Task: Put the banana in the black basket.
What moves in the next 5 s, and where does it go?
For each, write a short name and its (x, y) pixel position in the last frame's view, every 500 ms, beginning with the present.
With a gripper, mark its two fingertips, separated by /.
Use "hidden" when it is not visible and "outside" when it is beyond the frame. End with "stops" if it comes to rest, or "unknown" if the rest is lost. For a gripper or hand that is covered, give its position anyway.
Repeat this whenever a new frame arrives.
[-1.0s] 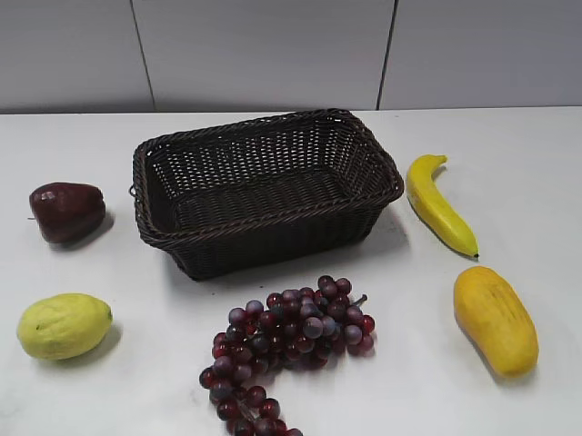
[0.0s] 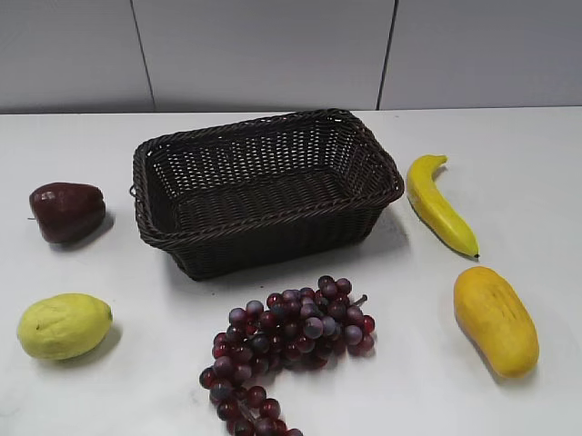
yellow banana: (438, 205) (438, 205) (438, 205) (438, 205) (438, 205) (438, 207) (437, 210) (436, 213) (420, 172) (396, 107) (330, 72)
black robot gripper: outside outside outside outside (472, 126)/(535, 119) (433, 176)/(484, 169) (429, 195)/(471, 189) (424, 215)/(458, 210) (406, 183)/(438, 177) (381, 123)/(416, 113) (321, 100)/(358, 85)

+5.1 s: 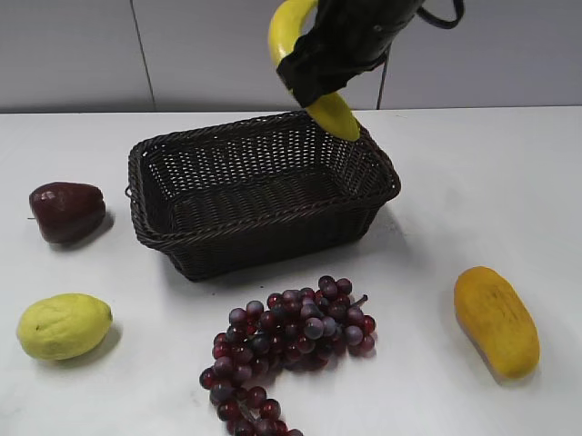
yellow banana: (310, 74) (267, 169) (242, 194) stops
black robot gripper: (304, 105)/(340, 89) (277, 160)/(312, 153) (299, 149)/(333, 133) (436, 41)/(491, 27) outside outside outside outside outside outside outside

